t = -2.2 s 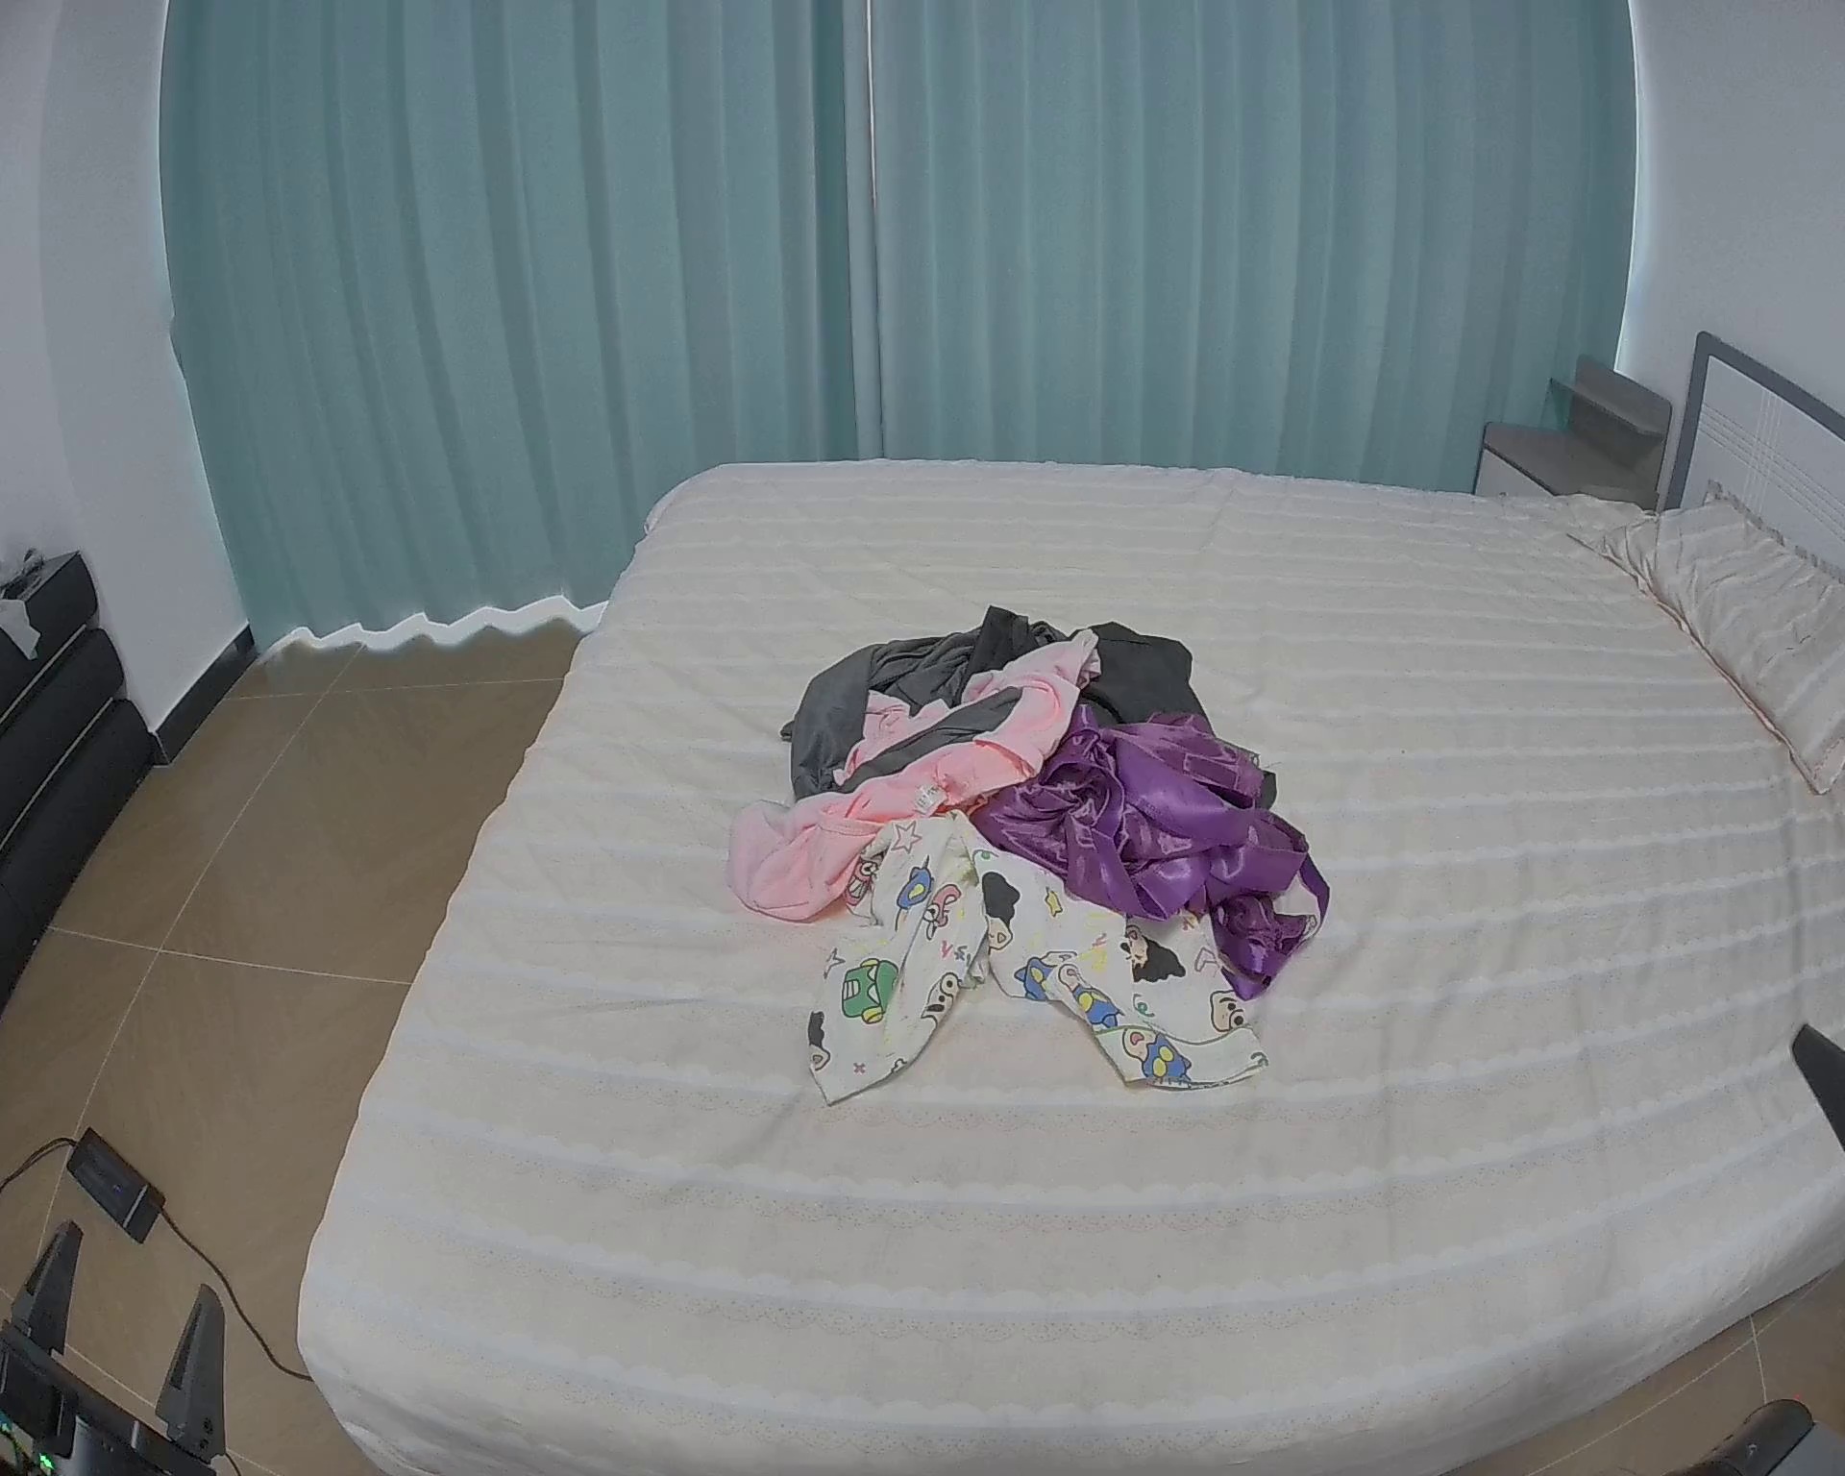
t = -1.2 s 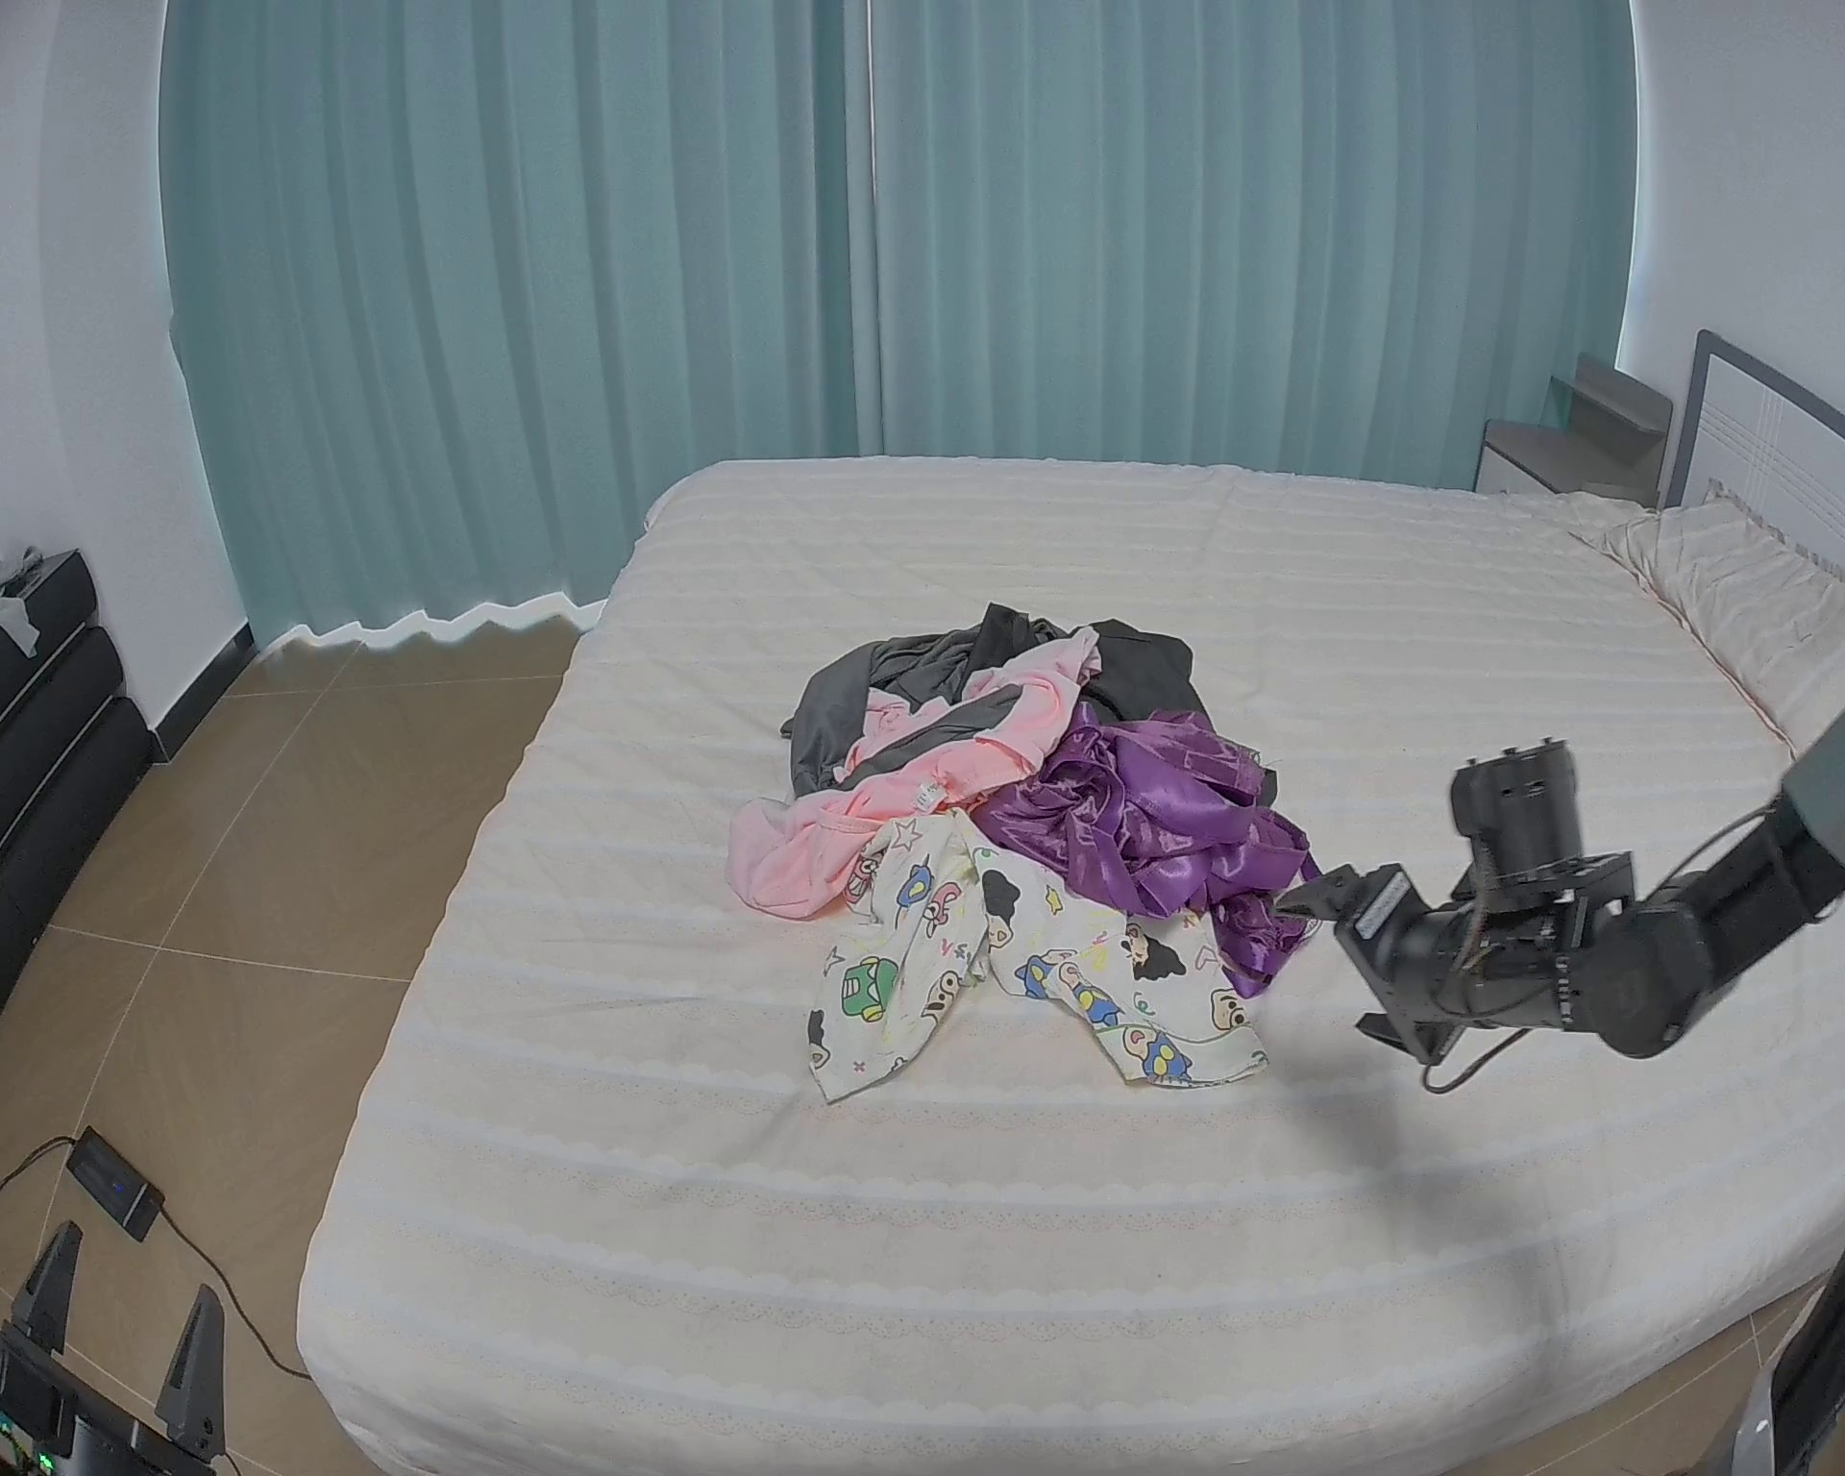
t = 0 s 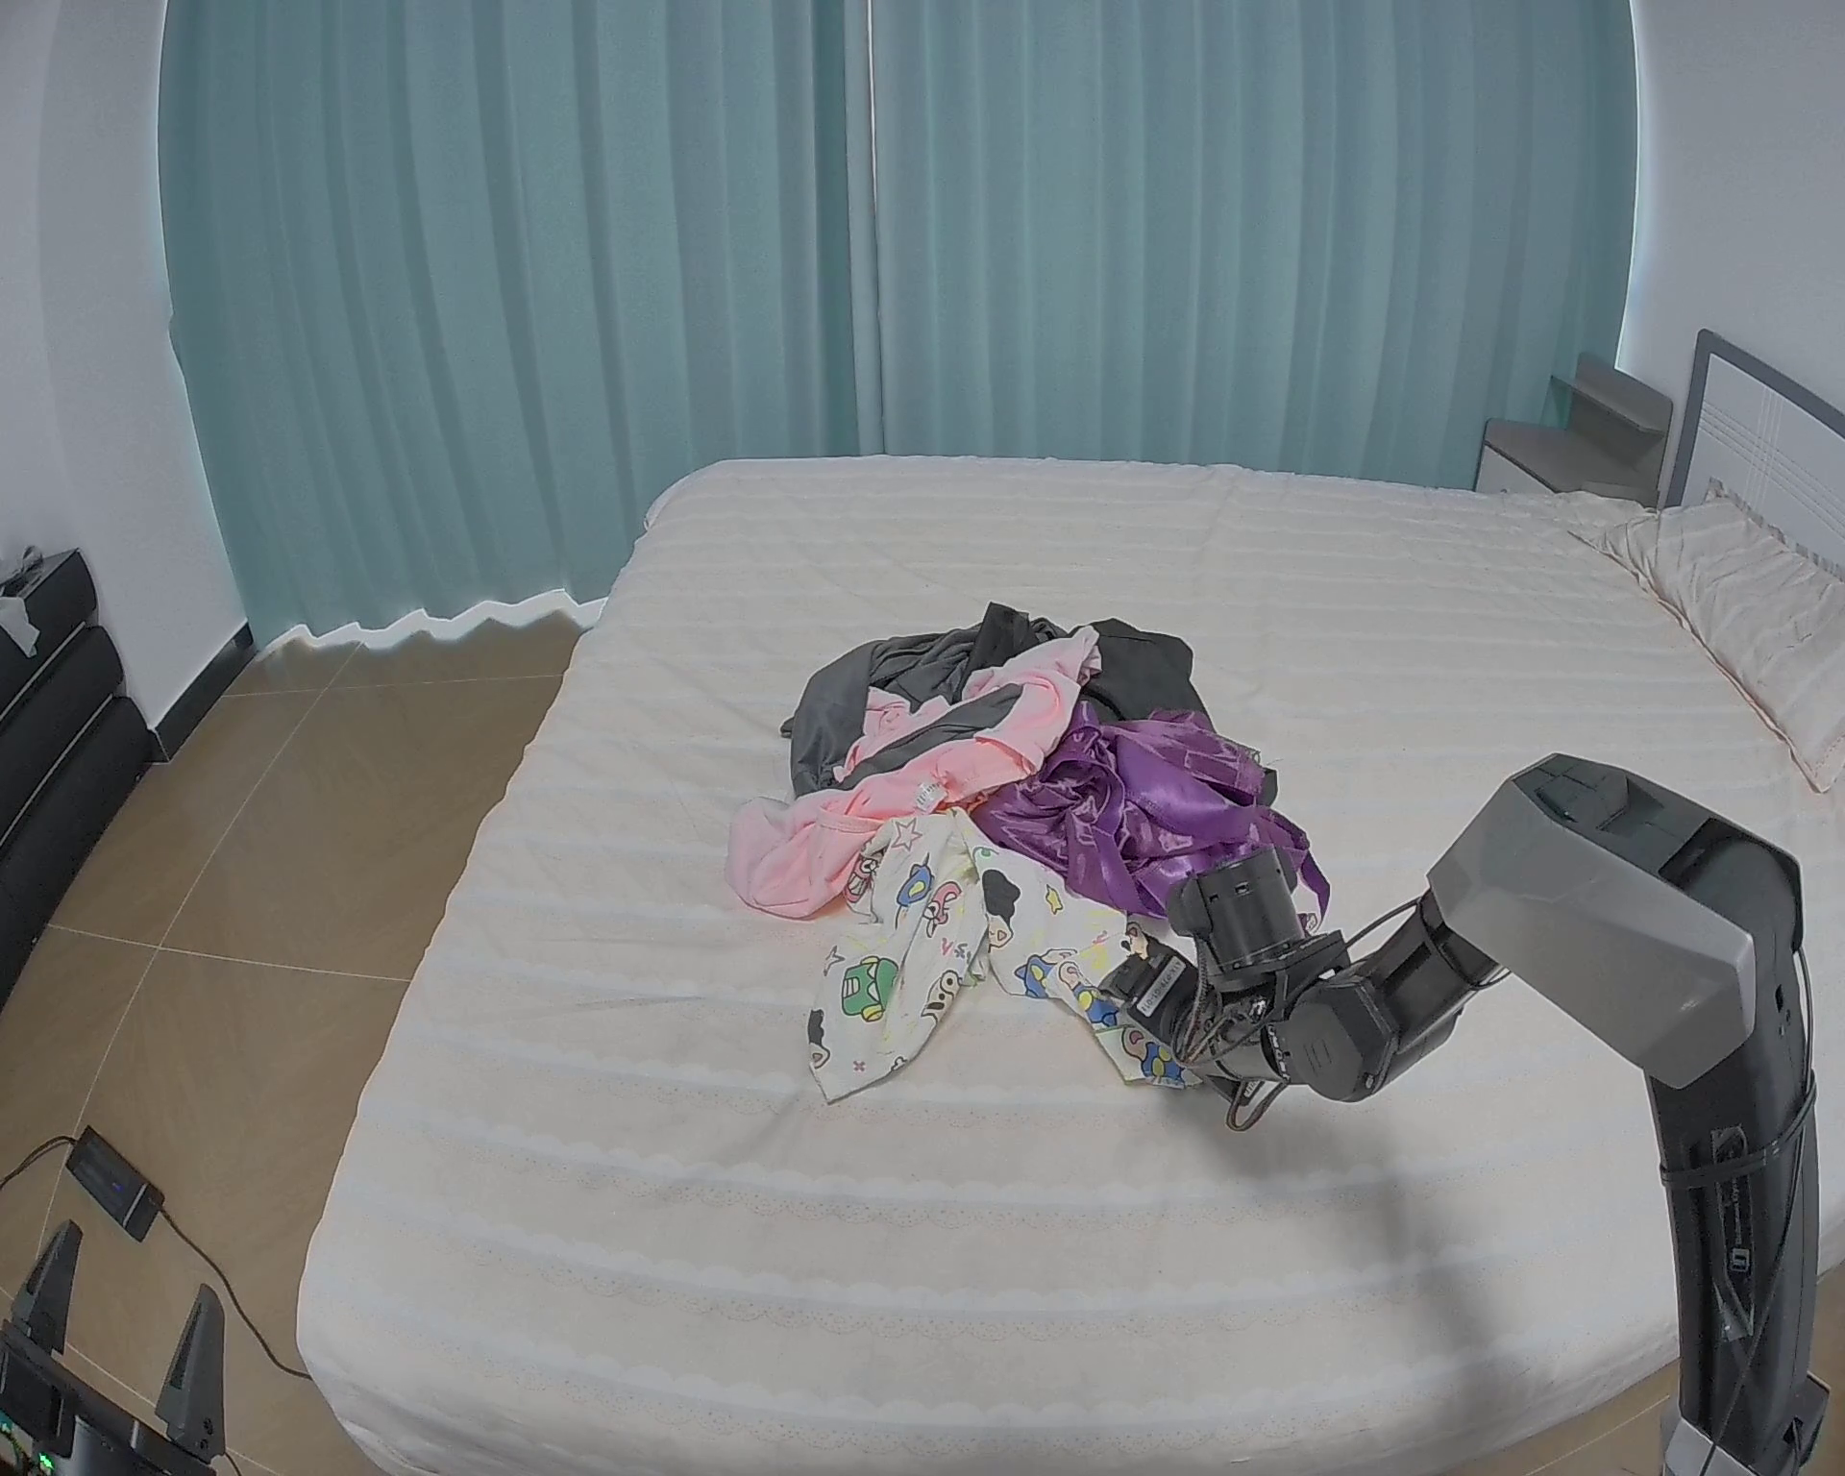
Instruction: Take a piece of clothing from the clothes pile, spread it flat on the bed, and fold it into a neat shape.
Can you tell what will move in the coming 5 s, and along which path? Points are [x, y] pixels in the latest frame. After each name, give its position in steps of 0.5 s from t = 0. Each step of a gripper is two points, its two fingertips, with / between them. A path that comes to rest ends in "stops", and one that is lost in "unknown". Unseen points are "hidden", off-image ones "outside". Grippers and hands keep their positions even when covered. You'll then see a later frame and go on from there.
white cartoon-print shirt: [1023, 940] [1020, 940] [1020, 952] [1023, 953] [1053, 925] [1103, 881] [1120, 858] [1124, 849] [1128, 840] [1134, 864] [1099, 950]
purple satin garment: [1162, 833] [1162, 833] [1162, 837] [1165, 846] [1176, 863] [1190, 880] [1194, 885] [1194, 885] [1194, 885] [1194, 881] [1194, 865]
robot's left gripper: [77, 1227]/[206, 1289] [77, 1227]/[206, 1289] [79, 1227]/[208, 1290] [3, 1139]/[113, 1206] [190, 1012]/[316, 1122] [607, 984]/[768, 1081] [805, 1074]/[967, 1138] [846, 1111]/[995, 1155] [866, 1070]/[1006, 1100] [911, 1070]/[915, 1070] [843, 943]/[848, 942]
robot's right gripper: [1113, 987]/[1206, 1065] [1142, 1025]/[1148, 1029] [1167, 1052]/[1173, 1057] [1243, 1035]/[1249, 1040] [1288, 778]/[1291, 785] [1306, 589]/[1308, 598] [1291, 546]/[1292, 555] [1266, 560]/[1268, 570] [1294, 504]/[1296, 514] [1328, 550]/[1329, 559] [1345, 767]/[1348, 776]

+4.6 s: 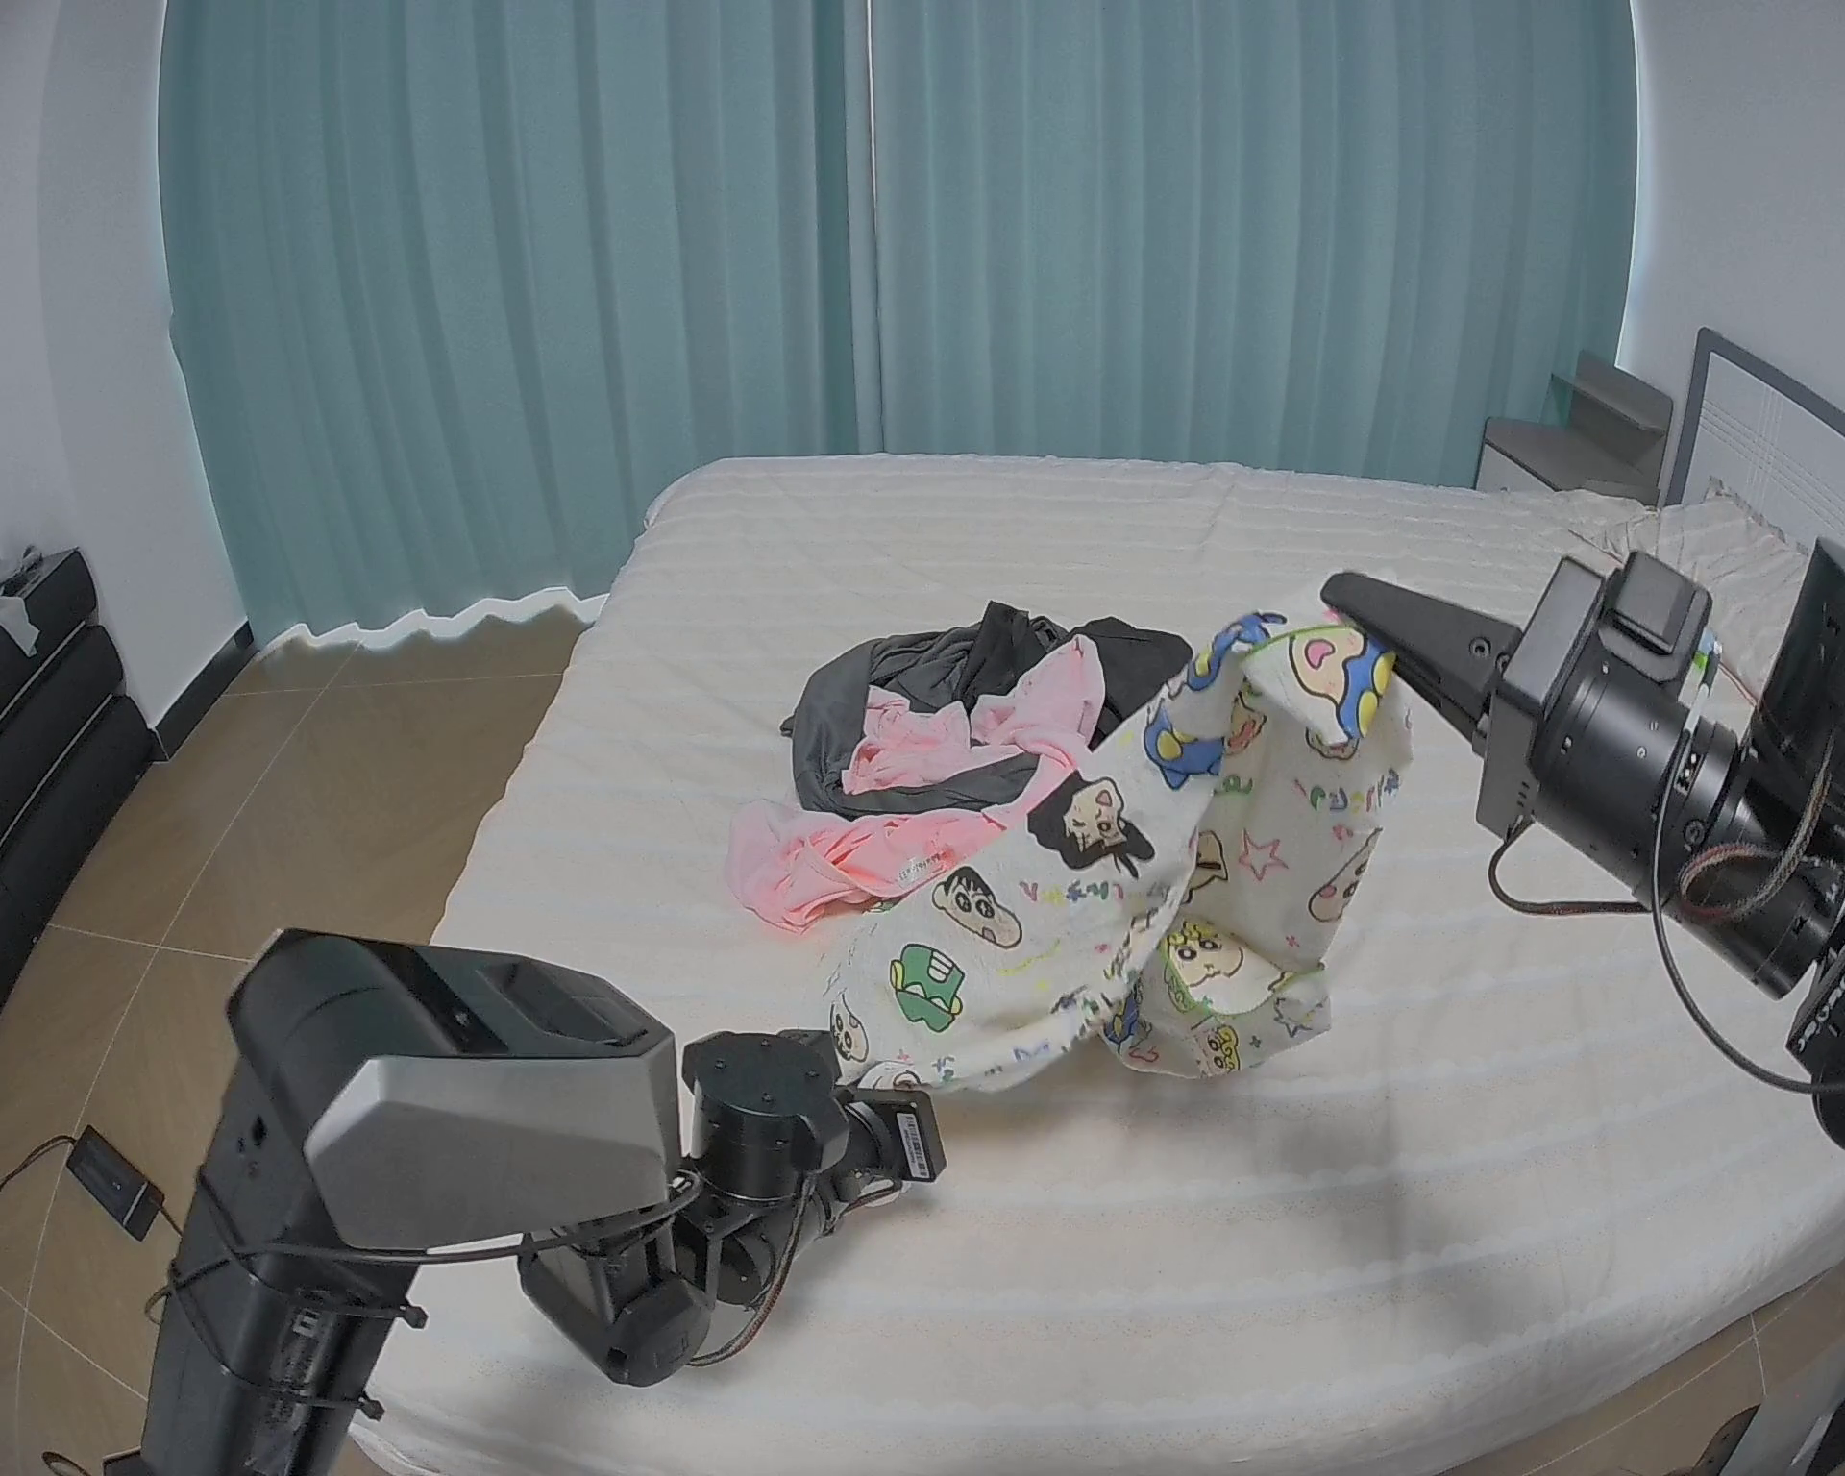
white cartoon-print shirt: [1136, 873] [1090, 969] [1023, 917] [1026, 1015] [1029, 995] [1038, 989] [1030, 993] [1021, 1003] [1002, 1028] [981, 1060] [974, 1086]
purple satin garment: [1194, 879] [1194, 862] [1194, 859] [1194, 853] [1188, 836] [1173, 819] [1112, 817] [1020, 817] [897, 820] [772, 824] [652, 830]
pink garment: [922, 796] [922, 796] [922, 796] [922, 796] [925, 781] [917, 770] [858, 768] [774, 768] [673, 771] [576, 773] [486, 772]
robot's left gripper: [904, 1060]/[909, 1060] [818, 918]/[823, 917] [666, 702]/[672, 699] [679, 886]/[684, 883] [715, 911]/[720, 908] [743, 933]/[748, 930] [751, 936]/[756, 934] stops
robot's right gripper: [1335, 592]/[1337, 601] [1344, 775]/[1347, 784] [1407, 692]/[1408, 702] [1416, 929]/[1418, 937] [1402, 957]/[1404, 964] [1420, 957]/[1422, 964] [1423, 953]/[1424, 960] [1422, 950]/[1423, 957] [1425, 946]/[1426, 953] [1429, 938]/[1430, 945] [1434, 931]/[1435, 938]

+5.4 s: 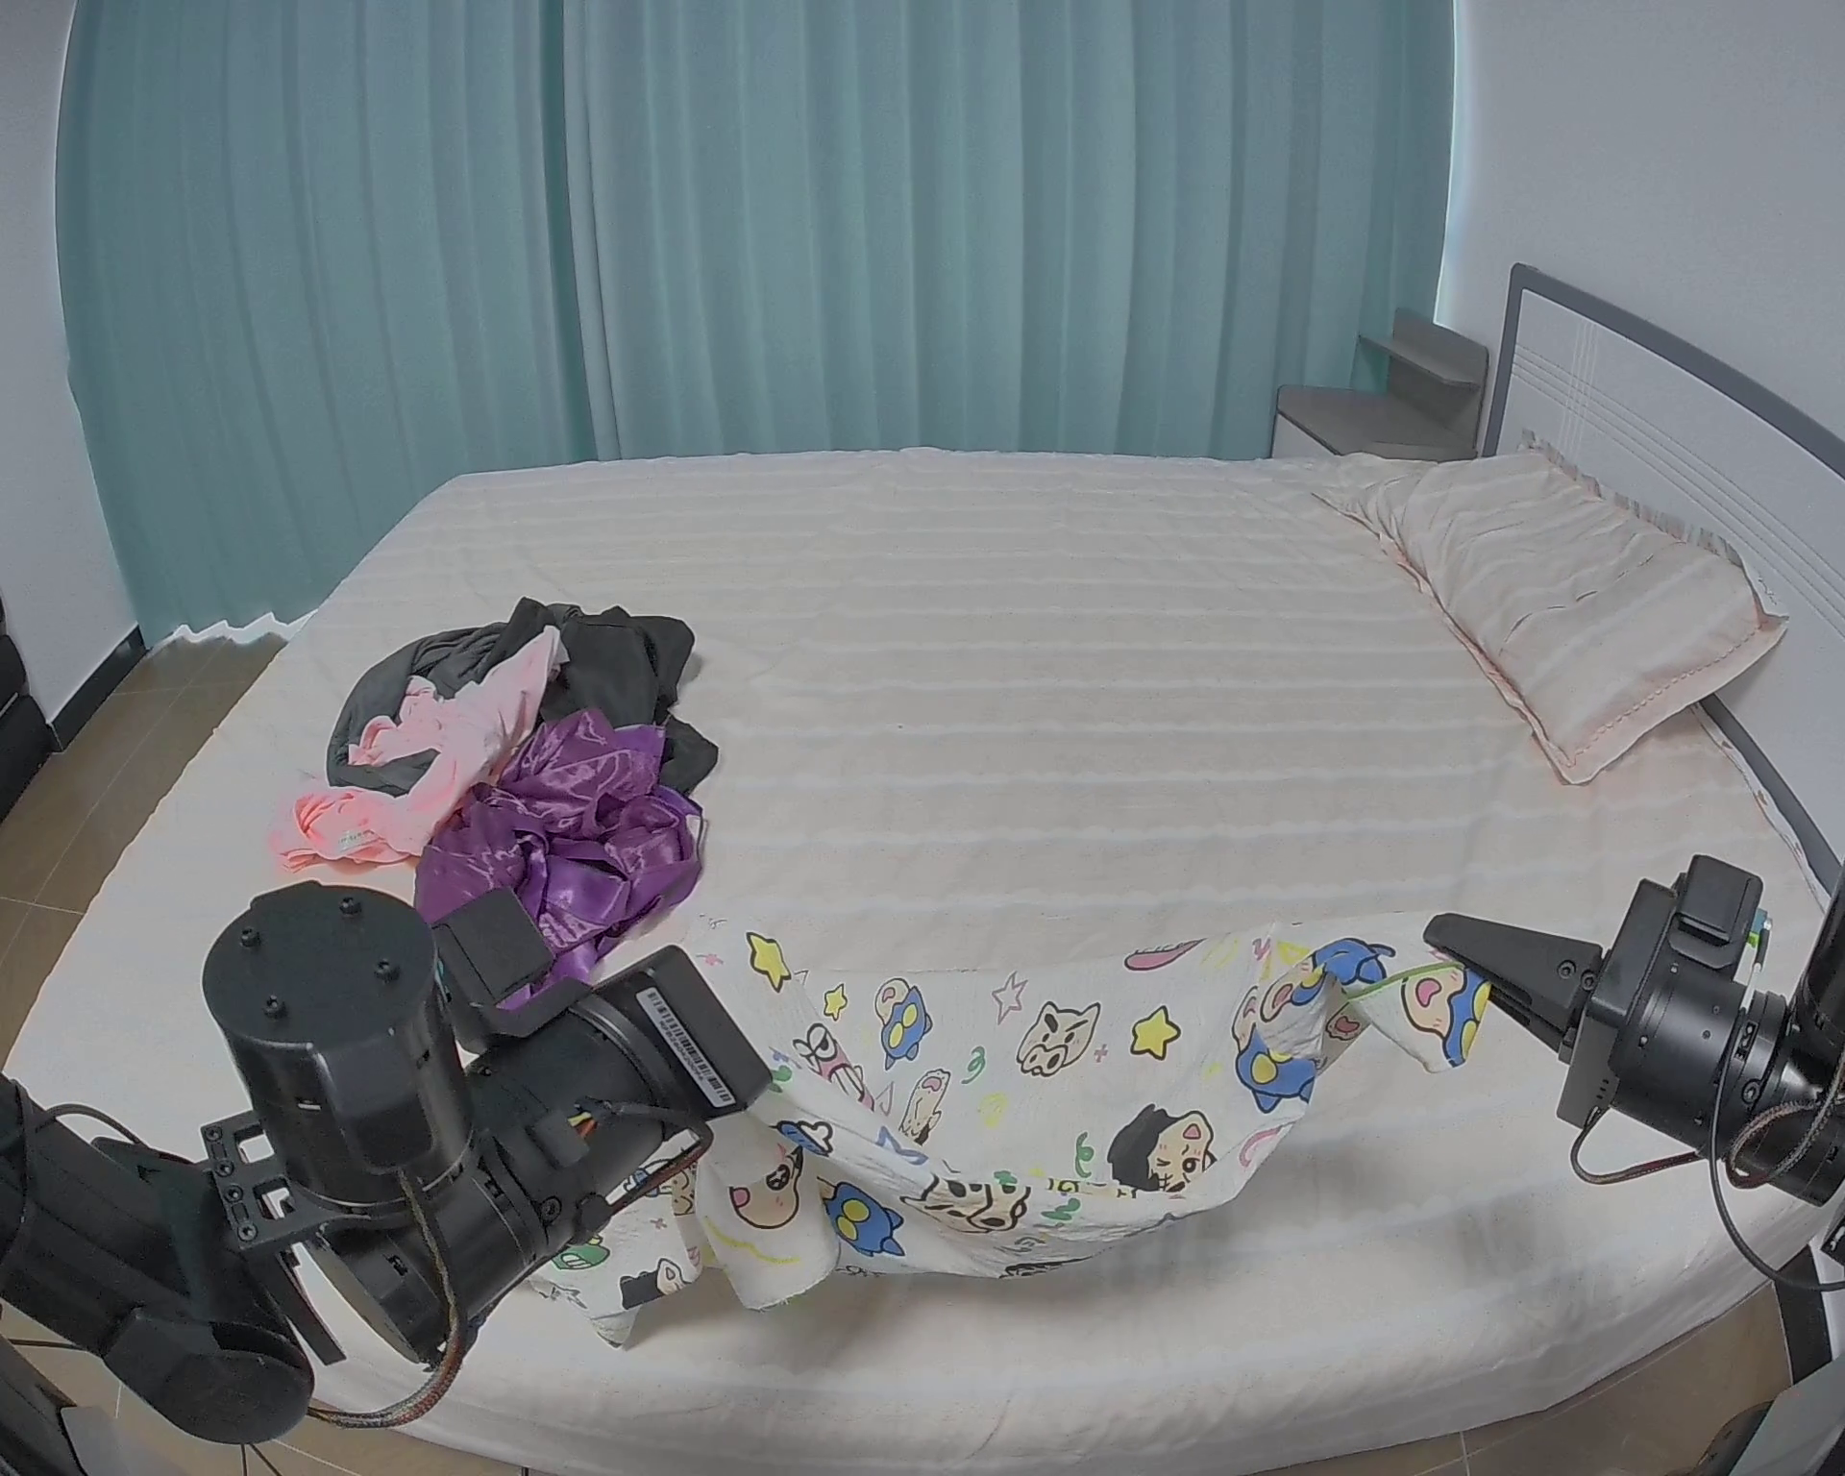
white cartoon-print shirt: [974, 1095] [979, 1102] [982, 1108] [984, 1114] [1001, 1112] [1019, 1106] [1012, 1105] [1025, 1107] [1038, 1110] [1008, 1140] [997, 1067]
purple satin garment: [562, 836] [465, 838] [381, 839] [333, 838] [341, 821] [357, 796] [363, 786] [376, 766] [389, 747] [399, 731] [400, 730]
pink garment: [421, 770] [352, 770] [288, 770] [251, 769] [259, 753] [278, 730] [282, 723] [294, 706] [306, 689] [318, 676] [319, 676]
robot's left gripper: [759, 943]/[764, 940] [759, 943]/[764, 941] [756, 948]/[761, 946] [743, 930]/[748, 927] [662, 925]/[667, 922] [506, 927]/[511, 925] [318, 876]/[321, 875] [433, 988]/[437, 986] [425, 986]/[428, 984] [299, 936]/[301, 934] [363, 858]/[366, 855]
robot's right gripper: [1437, 928]/[1437, 936] [1445, 920]/[1446, 927] [1446, 916]/[1446, 924] [1460, 924]/[1460, 931] [1550, 905]/[1548, 912] [1679, 874]/[1673, 879] [1843, 730]/[1834, 735] [1730, 786]/[1723, 791] [1742, 744]/[1735, 749] outside [1693, 557]/[1688, 566]

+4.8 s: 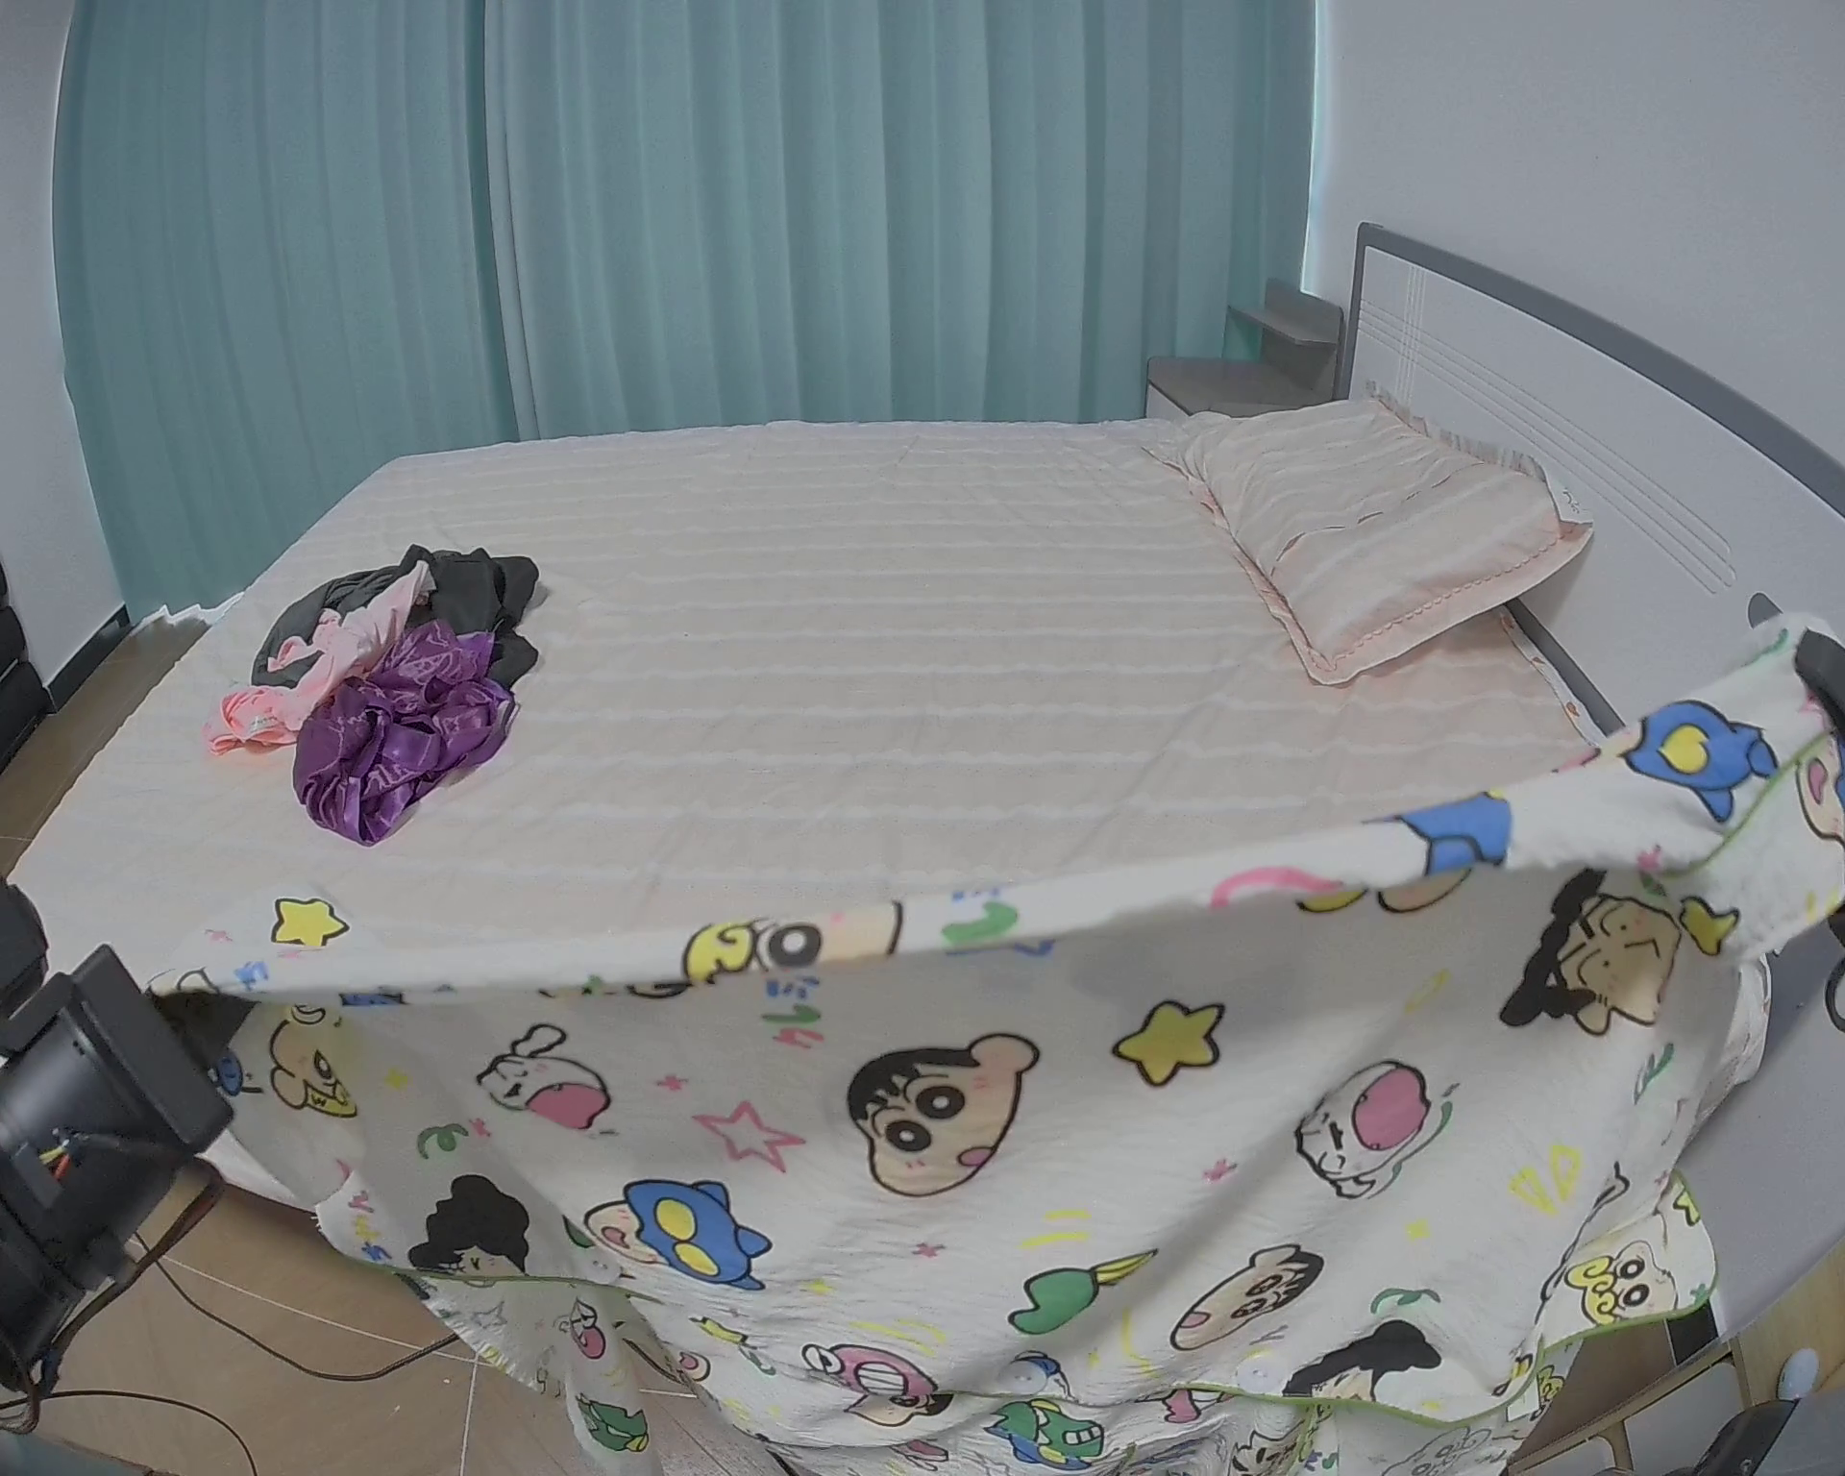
white cartoon-print shirt: [997, 1130] [997, 972] [1006, 974] [996, 1054] [990, 1108] [980, 1139] [969, 1169] [962, 1188] stops
purple satin garment: [401, 729] [398, 732] [368, 771] [336, 827] [318, 866] [313, 877] [308, 887] stops
pink garment: [320, 675] [317, 677] [286, 709] [255, 751] [237, 778] [231, 785] stops
robot's left gripper: [308, 899]/[311, 896] [450, 773]/[454, 770] [578, 700]/[584, 696] [666, 772]/[671, 770] [704, 857]/[708, 855] [715, 906]/[719, 904] [670, 931]/[708, 909] [577, 942]/[674, 879] [505, 911]/[598, 839] [443, 1000]/[527, 902] [460, 1092]/[537, 980]
robot's right gripper: [1801, 638]/[1792, 645] [1572, 500]/[1570, 509] [1463, 492]/[1465, 500] [1374, 596]/[1376, 603] [1327, 696]/[1330, 702] [1300, 767]/[1303, 772] [1253, 790]/[1276, 822] [1255, 772]/[1317, 852] [1335, 874]/[1396, 958] [1370, 1018]/[1443, 1076] [1312, 1138]/[1413, 1157]

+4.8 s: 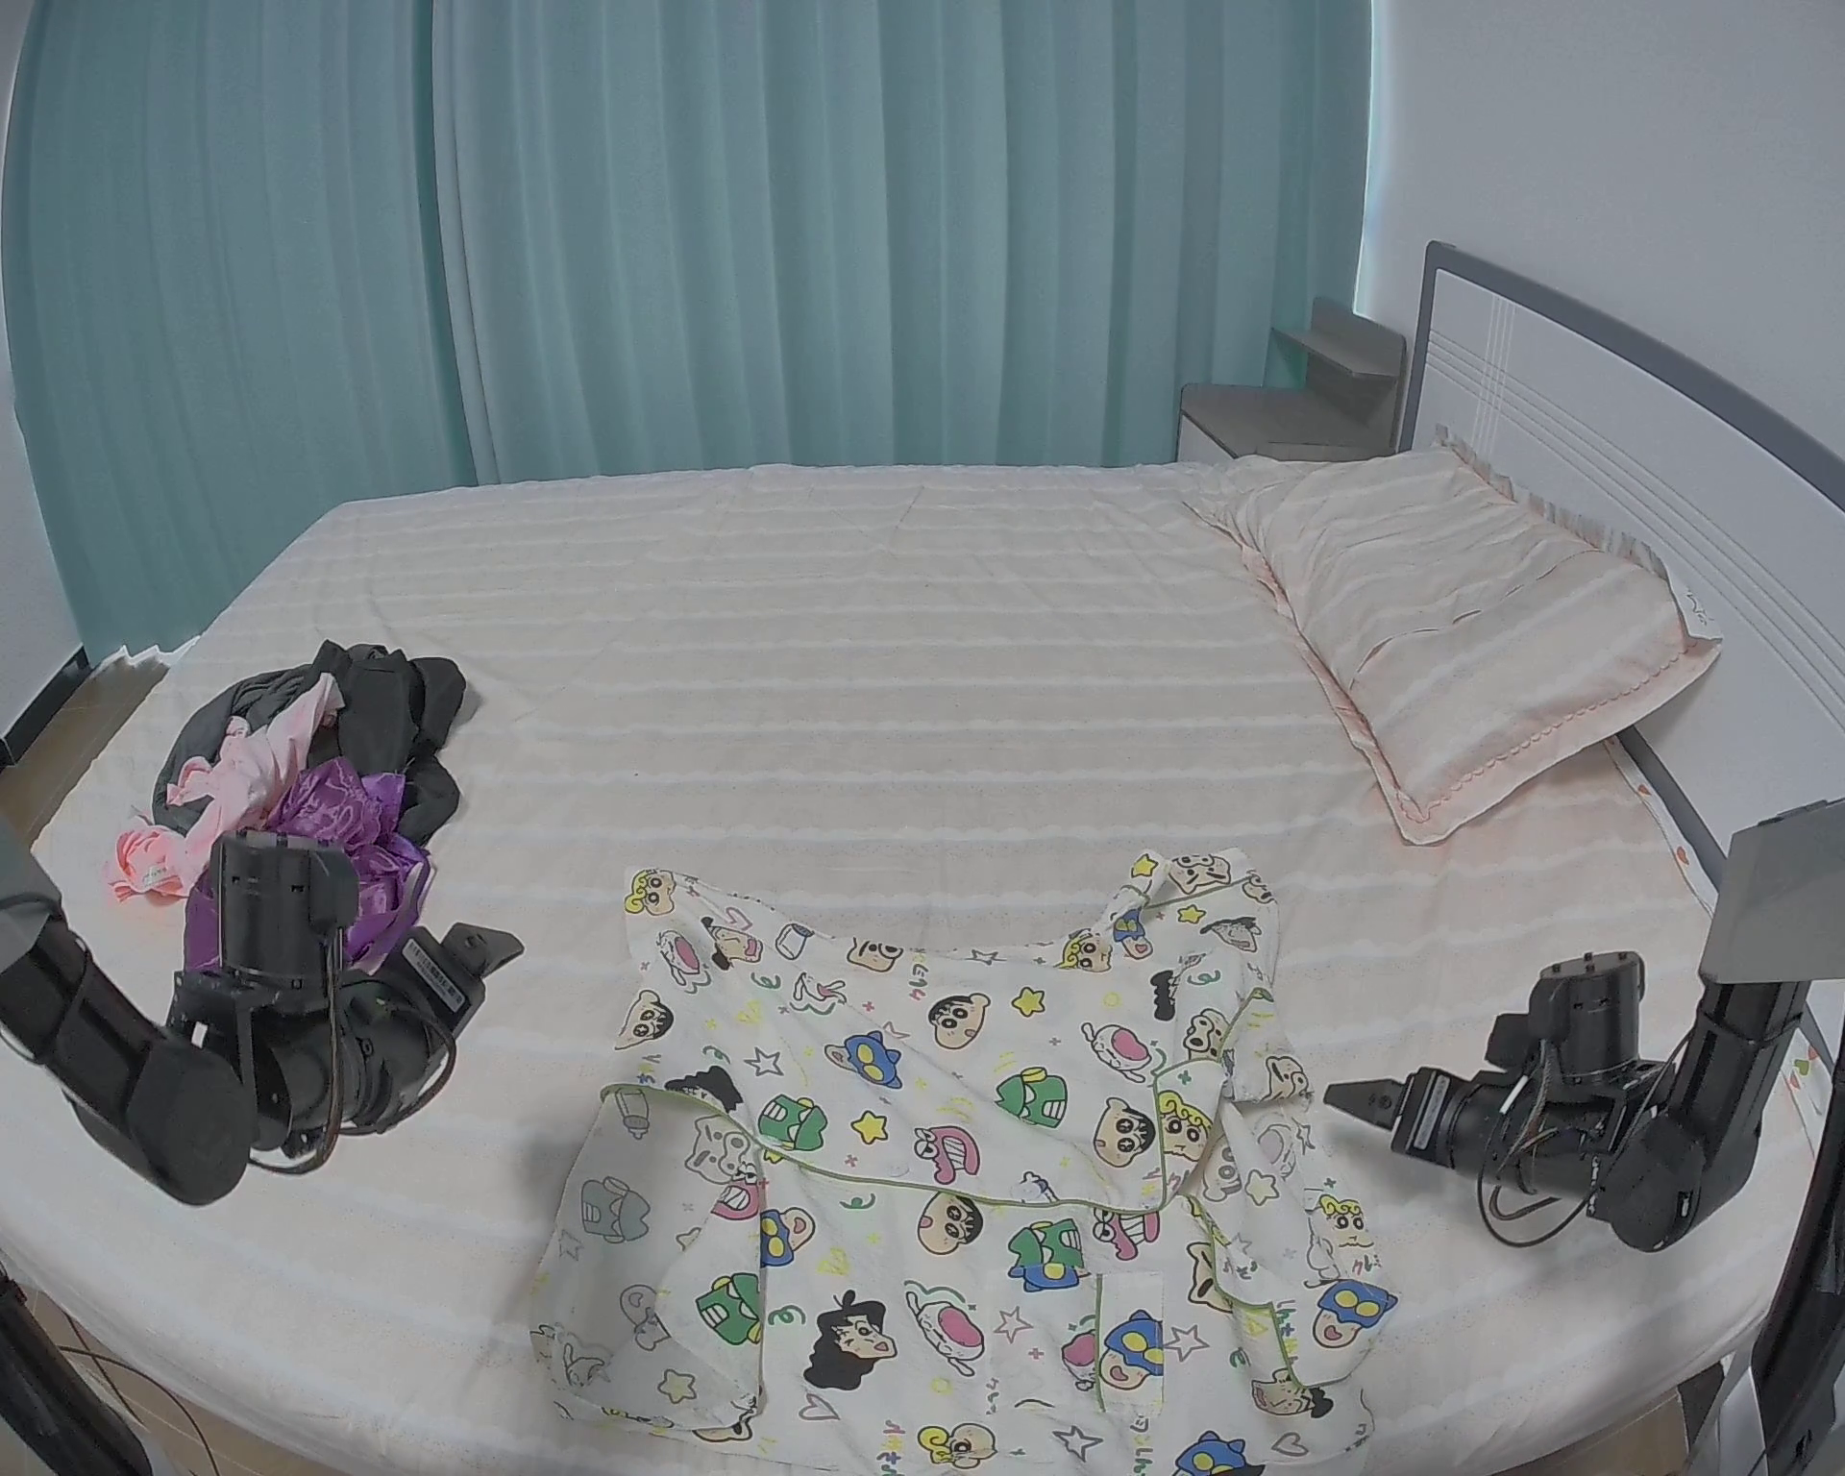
white cartoon-print shirt: [960, 1188] [960, 1188] [960, 1188] [960, 1188] [967, 1188] [992, 1190] [1007, 1193] stops
robot's left gripper: [437, 1058]/[516, 951] [475, 1102]/[553, 989] [477, 1108]/[555, 996] [479, 1110]/[559, 998] [479, 1109]/[559, 997] [486, 1116]/[568, 1006] [486, 1118]/[568, 1008] [539, 1185]/[634, 1085] [617, 1312]/[718, 1217] [656, 1350]/[770, 1268] [677, 1340]/[768, 1284]
robot's right gripper: [1331, 1095]/[1422, 1128] [1292, 1173]/[1396, 1184] [1243, 1202]/[1357, 1199] [1287, 1194]/[1307, 1195] [1351, 1164]/[1356, 1165] [1457, 1110]/[1462, 1111] [1490, 1109]/[1494, 1111] [1465, 1062]/[1546, 1113] [1497, 1056]/[1558, 1135] stops

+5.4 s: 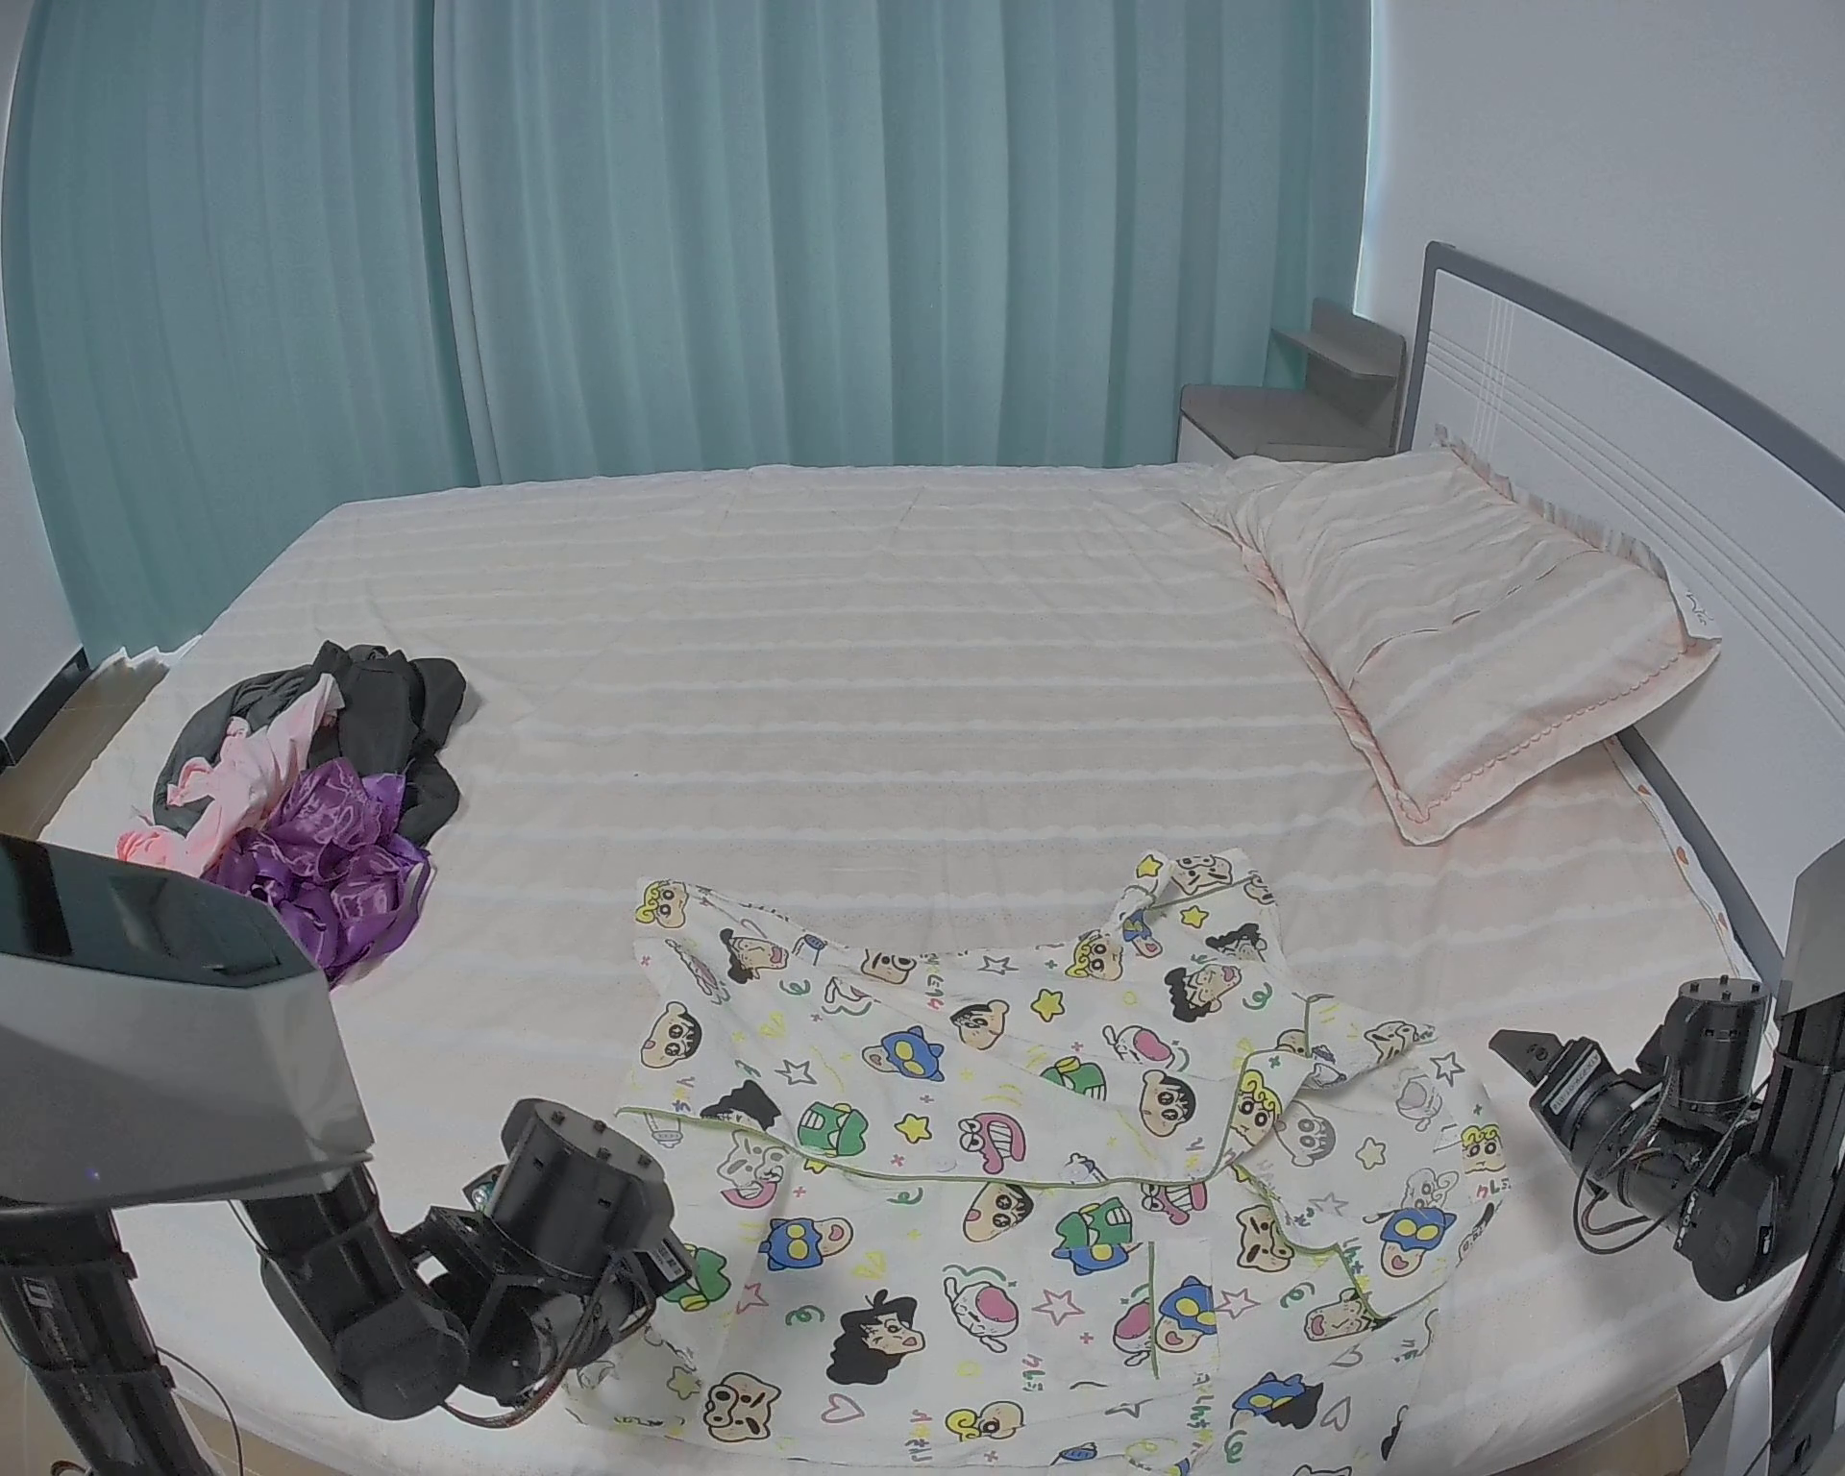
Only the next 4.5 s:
robot's left gripper: [636, 1250]/[641, 1247] [590, 1181]/[595, 1178] [568, 1132]/[576, 1128] [475, 1156]/[564, 1087] [438, 1164]/[498, 1068] [450, 1160]/[492, 1051] [484, 1176]/[524, 1062] stops
robot's right gripper: [1500, 1042]/[1557, 1124] [1500, 1042]/[1557, 1124] [1498, 1044]/[1556, 1125] [1501, 1038]/[1559, 1121] [1476, 935]/[1536, 1020] [1349, 821]/[1422, 900] [1232, 865]/[1315, 924] [1206, 898]/[1280, 944] [1286, 888]/[1289, 890] [1309, 874]/[1320, 883]

